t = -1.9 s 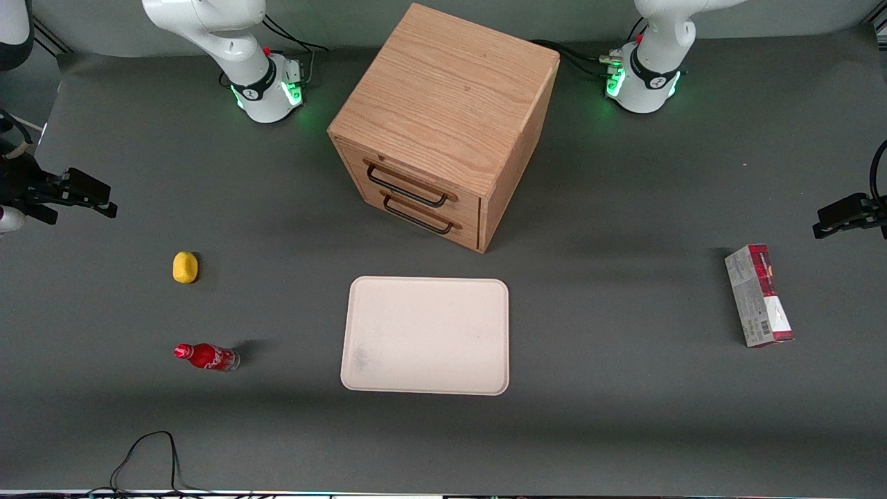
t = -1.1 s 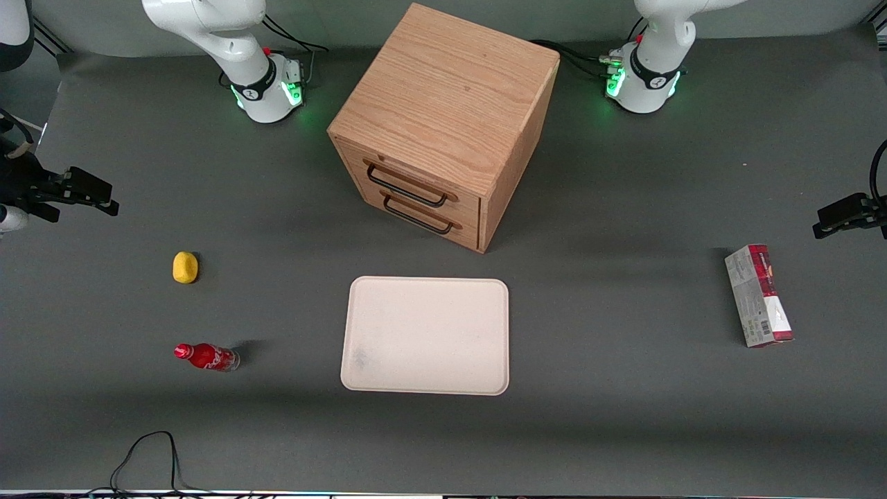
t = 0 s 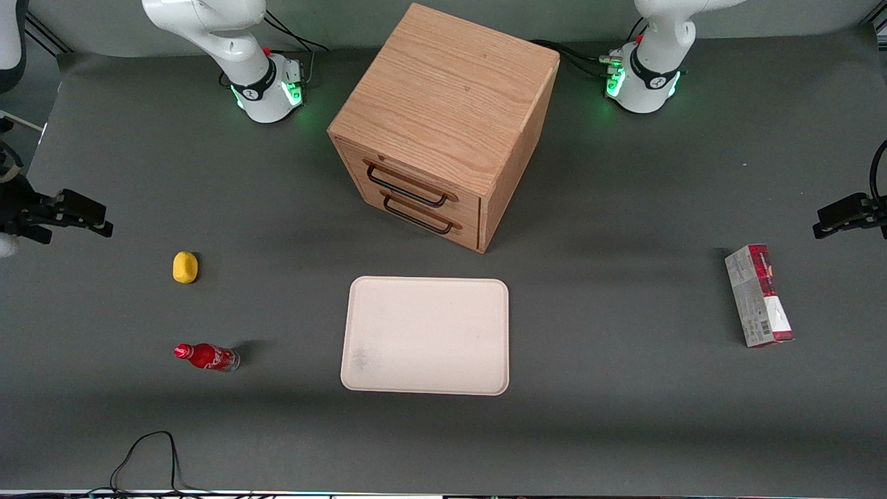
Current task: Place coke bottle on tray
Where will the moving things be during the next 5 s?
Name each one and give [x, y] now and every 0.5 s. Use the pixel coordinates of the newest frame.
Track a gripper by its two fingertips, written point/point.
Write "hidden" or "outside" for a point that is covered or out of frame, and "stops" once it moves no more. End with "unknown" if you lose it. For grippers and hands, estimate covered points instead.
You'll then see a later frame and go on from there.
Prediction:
red coke bottle: [209, 358] [209, 358] [209, 358] [209, 358] [209, 358] [209, 358] [206, 355] [190, 341] [175, 327] [136, 292] [157, 280]
gripper: [53, 239]/[109, 233] [58, 294]/[114, 288] [74, 314]/[129, 308] [118, 348]/[166, 342] [153, 354]/[196, 349] [167, 357]/[209, 353] [177, 356]/[209, 353] [187, 356]/[201, 354] [152, 333]/[168, 331] [94, 287]/[113, 283] [107, 274]/[127, 269]

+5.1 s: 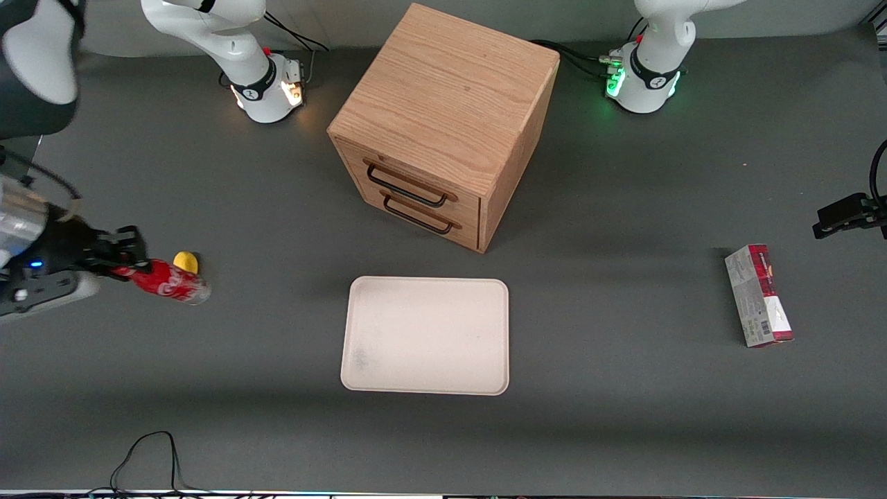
red coke bottle: [166, 280] [270, 281] [317, 300] [336, 335] [351, 354] stops
gripper: [129, 275]/[149, 268] [249, 275]/[267, 265] [291, 293]/[309, 284] [317, 332]/[333, 324] [336, 353]/[350, 345] [335, 360]/[358, 348] [317, 358]/[359, 337] [266, 316]/[315, 294] [166, 265]/[222, 249] [95, 238]/[148, 230] [69, 212]/[122, 208]

